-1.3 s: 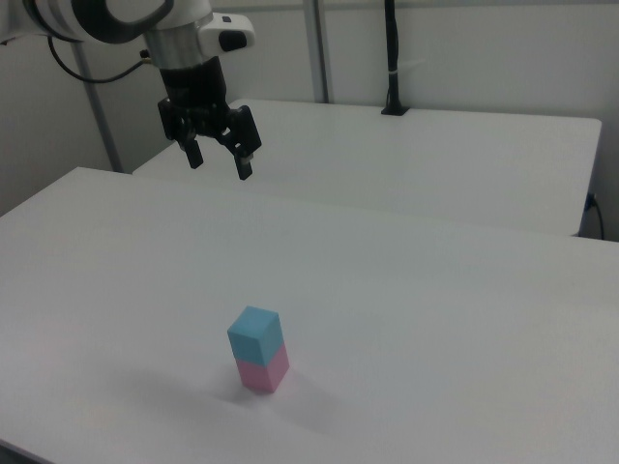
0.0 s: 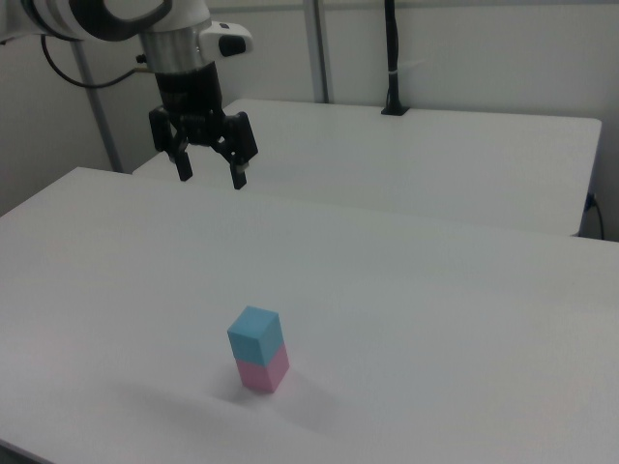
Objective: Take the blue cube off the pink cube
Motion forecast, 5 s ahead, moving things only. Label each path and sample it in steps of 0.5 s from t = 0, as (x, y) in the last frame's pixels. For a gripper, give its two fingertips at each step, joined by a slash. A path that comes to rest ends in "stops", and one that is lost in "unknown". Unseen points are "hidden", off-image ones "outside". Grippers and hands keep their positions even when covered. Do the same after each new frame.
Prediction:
blue cube: (256, 335) (256, 335) (256, 335) (256, 335) (256, 335) (296, 326) (338, 316) (357, 314) (361, 318) stops
gripper: (238, 185)/(189, 178) (248, 236)/(193, 232) (272, 303)/(224, 295) (273, 327)/(226, 317) (272, 343)/(232, 334) (281, 322)/(254, 316) (348, 309)/(322, 303) (370, 323)/(345, 317) (380, 319)/(338, 309) (349, 259)/(307, 249) (248, 192)/(211, 181)

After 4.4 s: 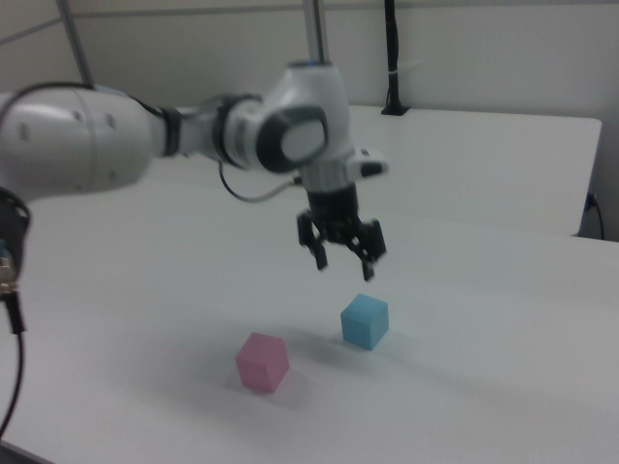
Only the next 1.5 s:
gripper: (366, 278)/(323, 268) (268, 201)/(231, 189) (212, 189)/(174, 177) (232, 191)/(194, 180)

